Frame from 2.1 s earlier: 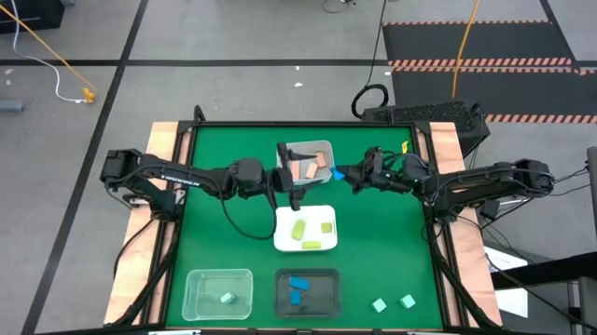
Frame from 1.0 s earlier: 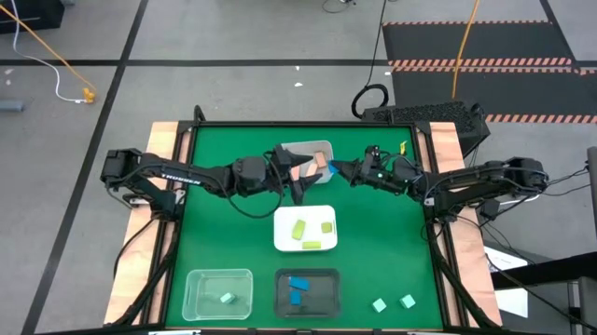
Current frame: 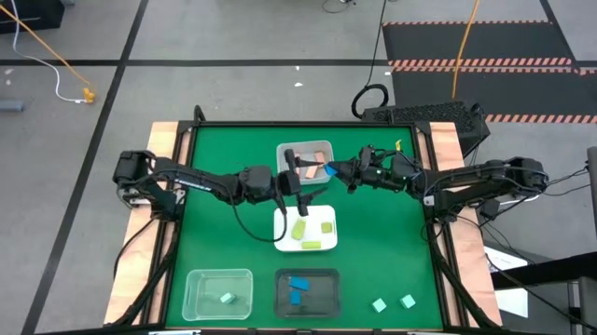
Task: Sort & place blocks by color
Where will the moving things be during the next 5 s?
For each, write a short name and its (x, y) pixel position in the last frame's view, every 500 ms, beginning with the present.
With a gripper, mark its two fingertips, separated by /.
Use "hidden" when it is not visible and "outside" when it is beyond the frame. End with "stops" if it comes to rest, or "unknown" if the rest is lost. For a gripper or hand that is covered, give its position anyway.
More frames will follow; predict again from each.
blue block: (330, 170) (330, 169) (330, 168) (331, 168) (332, 171) (331, 184) (322, 219) (312, 254) (304, 283) (301, 289) (300, 294)
robot's left gripper: (324, 164)/(329, 187) (329, 158)/(337, 178) (328, 156)/(337, 174) (332, 161)/(336, 171) (333, 162)/(337, 173) (334, 174)/(338, 185) (330, 194)/(335, 204) (327, 230)/(329, 240) (303, 280)/(303, 292) (301, 281)/(301, 295) (304, 284)/(305, 299)
robot's right gripper: (328, 164)/(327, 167) (328, 164)/(327, 166) (328, 163)/(327, 165) (328, 163)/(327, 165) (330, 160)/(327, 166) (331, 156)/(328, 159) (341, 175)/(334, 172) (347, 190)/(336, 188) (345, 252)/(340, 247) (365, 281)/(364, 277) (370, 285)/(371, 281)

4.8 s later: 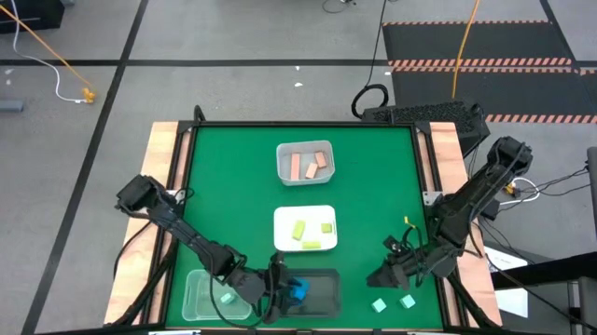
blue block: (298, 292) (303, 296) (308, 301) stops
mint green cube: (379, 305) (379, 305) (379, 305) (379, 305) (379, 305) (379, 305) hidden hidden (369, 290) (360, 270) (345, 237)
robot's left gripper: (302, 286)/(301, 301) (303, 281)/(305, 301) (310, 288)/(309, 310) (313, 284)/(312, 305) (313, 282)/(313, 303) (313, 281)/(313, 303) (313, 281)/(313, 303) (313, 281)/(313, 303) (313, 282)/(313, 304) (319, 272)/(319, 293) (326, 236)/(325, 255)
robot's right gripper: (368, 284)/(368, 280) (372, 288)/(374, 283) (377, 308)/(372, 298) (369, 290)/(360, 282) (364, 276)/(363, 261) (393, 301)/(388, 287) (380, 314)/(373, 300) (378, 308)/(373, 298) (382, 312)/(379, 304) (358, 266)/(357, 256) (340, 228)/(342, 218)

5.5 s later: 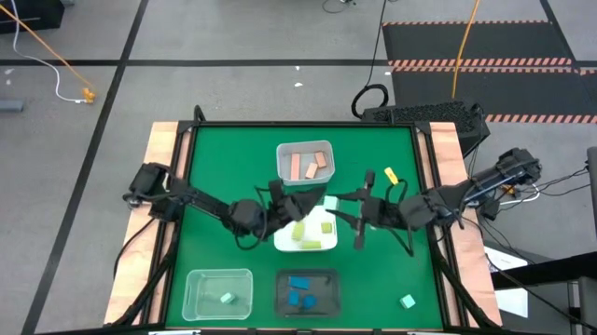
mint green cube: (330, 203) (329, 184) (330, 174) (332, 165) (327, 179) (327, 177) (327, 175) (326, 171) (326, 163) (327, 214) (287, 283)
robot's left gripper: (326, 186)/(326, 189) (328, 174)/(327, 175) (330, 163)/(327, 162) (336, 165)/(331, 162) (339, 174)/(336, 173) (340, 180)/(335, 179) (340, 178)/(337, 177) (339, 175)/(336, 175) (338, 167)/(334, 167) (339, 223)/(335, 221) (304, 321)/(305, 321)
robot's right gripper: (328, 206)/(330, 197) (324, 182)/(327, 173) (327, 171)/(331, 163) (326, 167)/(331, 159) (322, 181)/(324, 172) (327, 174)/(329, 166) (325, 180)/(326, 172) (328, 193)/(329, 175) (353, 210)/(357, 196) (376, 263)/(379, 254) (387, 301)/(390, 294)

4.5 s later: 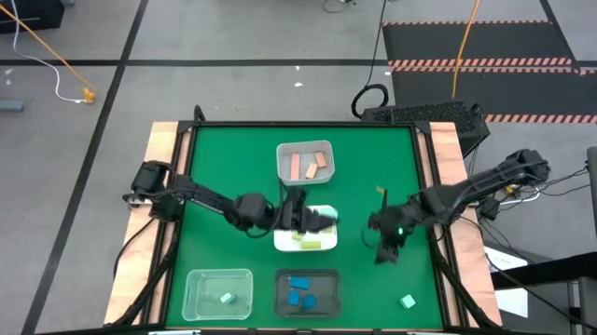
mint green cube: (327, 214) (287, 283) hidden hidden hidden hidden hidden hidden hidden (224, 289) (224, 289)
robot's left gripper: (339, 223)/(335, 221) (304, 321)/(305, 321) (239, 286)/(245, 288) (213, 286)/(221, 289) (211, 283)/(219, 285) (213, 286)/(223, 289) (213, 288)/(223, 291) (225, 292)/(234, 294) (232, 281)/(240, 284) stops
robot's right gripper: (376, 263)/(379, 254) (387, 301)/(390, 294) (425, 315)/(434, 308) (413, 302)/(421, 296) (399, 294)/(406, 287) (398, 290)/(404, 282) (395, 290)/(401, 282) (404, 305)/(410, 297) (412, 304)/(420, 295) (406, 312)/(414, 303) (401, 309)/(408, 300)

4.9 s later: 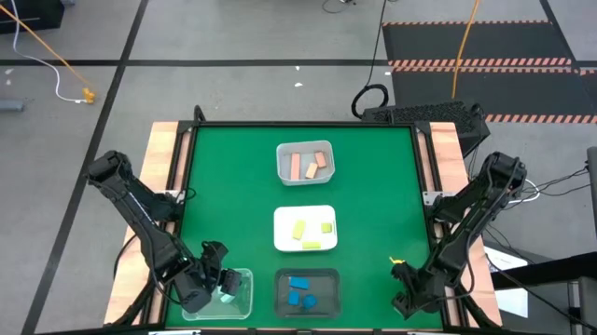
mint green cube: hidden (407, 306) (407, 306) (407, 306) (407, 306) (407, 306) (407, 306) (403, 298) (386, 260) (369, 222) (351, 192)
robot's left gripper: (233, 280)/(241, 283) (233, 280)/(241, 283) (237, 275)/(246, 278) (238, 275)/(246, 278) (239, 273)/(247, 277) (242, 270)/(250, 273) (244, 266)/(252, 269) (248, 260)/(256, 263) (256, 249)/(264, 252) (288, 201)/(294, 204) (309, 182)/(310, 184)
robot's right gripper: (401, 311)/(408, 303) (395, 306)/(402, 297) (371, 283)/(377, 277) (398, 302)/(400, 294) (392, 299)/(393, 292) (406, 313)/(400, 299) (408, 315)/(401, 298) (405, 310)/(400, 297) (405, 307)/(402, 300) (363, 233)/(363, 225) (351, 192)/(351, 183)

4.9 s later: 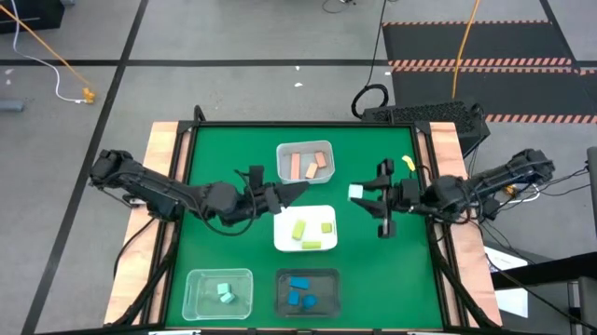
mint green cube: (355, 192) (333, 194) (318, 194) (308, 190) (298, 187) (266, 184) (243, 179) (250, 217) hidden hidden (243, 295)
robot's left gripper: (308, 182)/(310, 184) (317, 188)/(320, 187) (330, 195)/(330, 193) (329, 195)/(329, 194) (317, 186)/(318, 187) (273, 181)/(275, 184) (248, 176)/(251, 179) (255, 217)/(259, 220) (243, 268)/(249, 271) (227, 287)/(235, 290) (229, 284)/(239, 288)
robot's right gripper: (352, 195)/(352, 186) (328, 199)/(328, 190) (319, 200)/(319, 191) (320, 204)/(319, 190) (338, 202)/(336, 187) (352, 222)/(349, 209) (352, 228)/(351, 216) (358, 223)/(356, 214) (360, 224)/(359, 216) stops

